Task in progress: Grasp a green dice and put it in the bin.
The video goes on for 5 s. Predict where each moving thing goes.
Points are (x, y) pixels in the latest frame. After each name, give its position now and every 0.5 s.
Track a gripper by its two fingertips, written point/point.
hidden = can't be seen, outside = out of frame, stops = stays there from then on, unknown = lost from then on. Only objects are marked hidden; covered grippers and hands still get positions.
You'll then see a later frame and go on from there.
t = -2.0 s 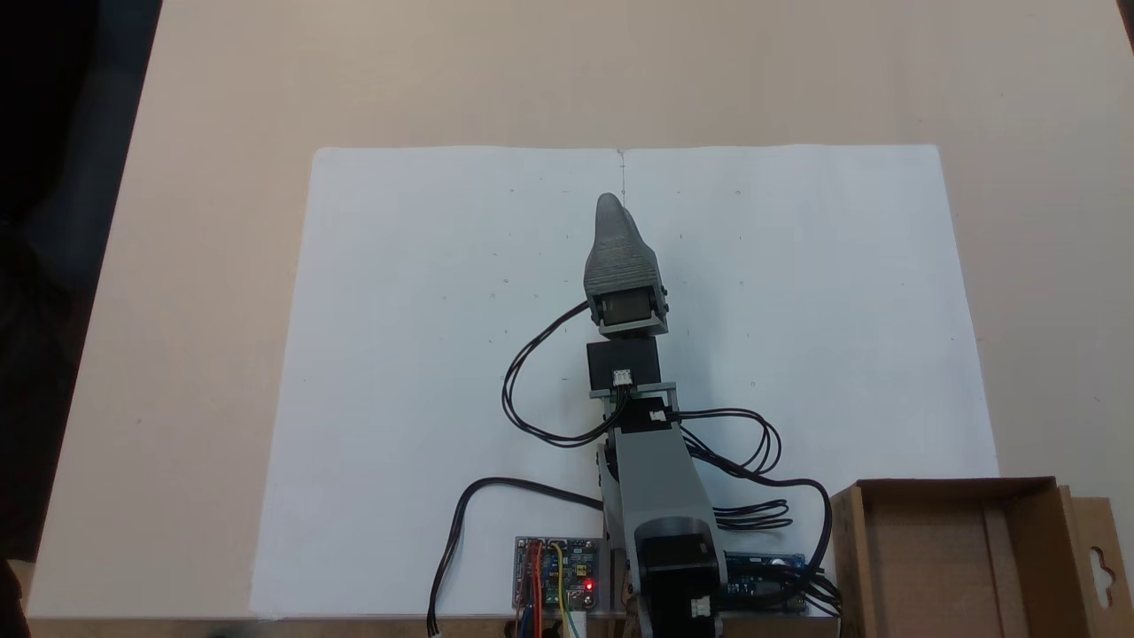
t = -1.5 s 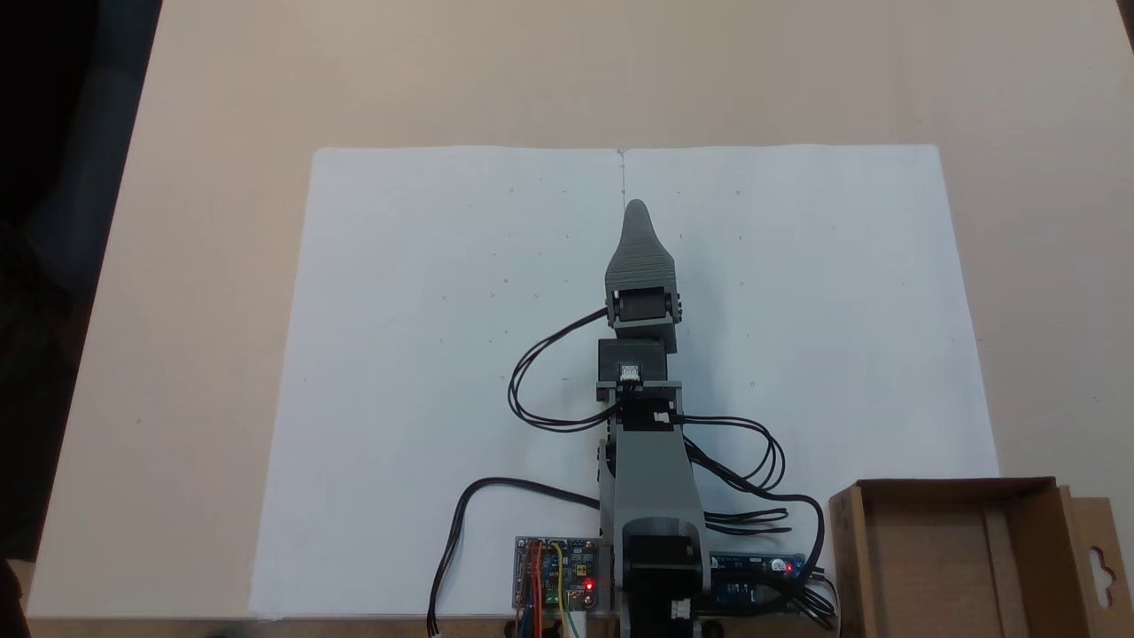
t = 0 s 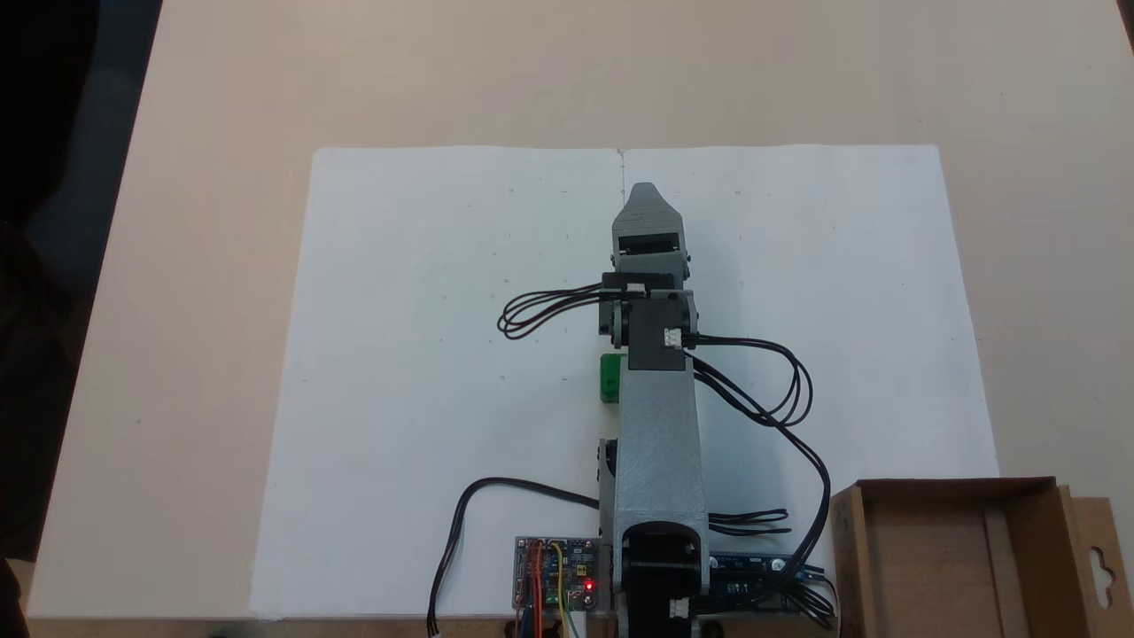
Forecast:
gray robot gripper: (645, 184)/(645, 236) (647, 264)/(643, 330) (643, 331)/(640, 403) (627, 357)/(634, 427) (624, 358)/(634, 424) (622, 360)/(633, 422) (620, 360)/(633, 420) (620, 355)/(633, 417) stops

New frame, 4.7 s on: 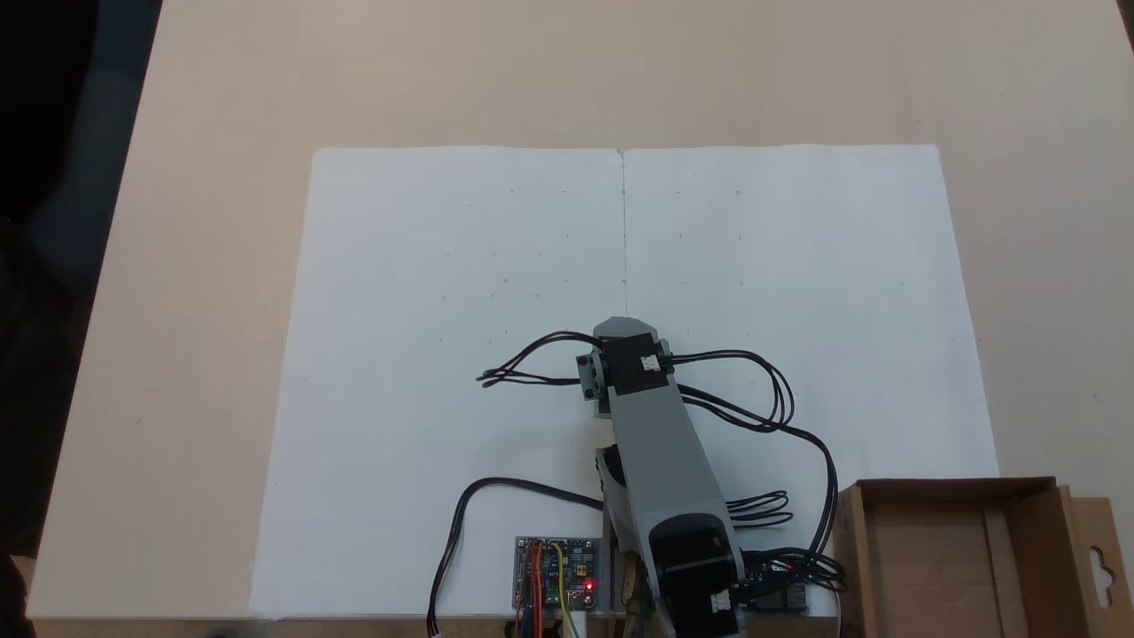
gray robot gripper: (622, 347)/(633, 413) (624, 353)/(633, 408) (626, 359)/(633, 404) (628, 362)/(633, 403) (630, 363)/(635, 404) (636, 342)/(640, 386) (687, 265)/(680, 311) (804, 197)/(779, 240) (968, 339)/(927, 361) (1132, 480)/(1075, 482) (1095, 576)/(1046, 564)

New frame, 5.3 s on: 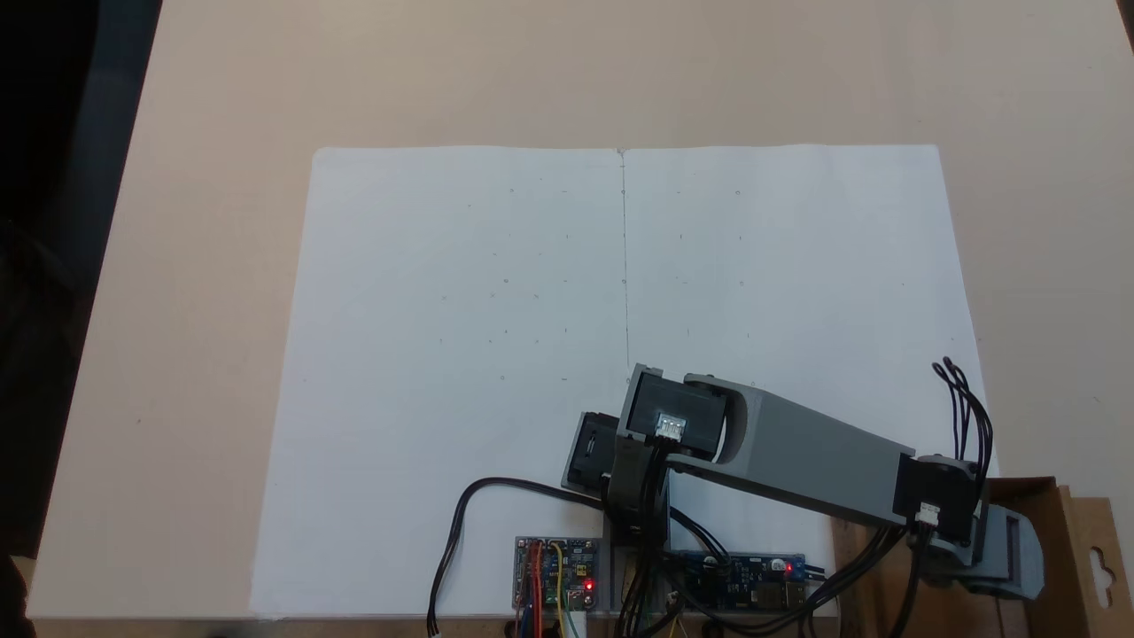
gray robot gripper: (1037, 564)/(980, 551) (1072, 551)/(980, 542) (993, 303)/(924, 341) (854, 94)/(815, 170) (668, 82)/(663, 156) (656, 159)/(652, 220) (639, 193)/(640, 240) (631, 204)/(633, 237) (638, 195)/(640, 206) stops

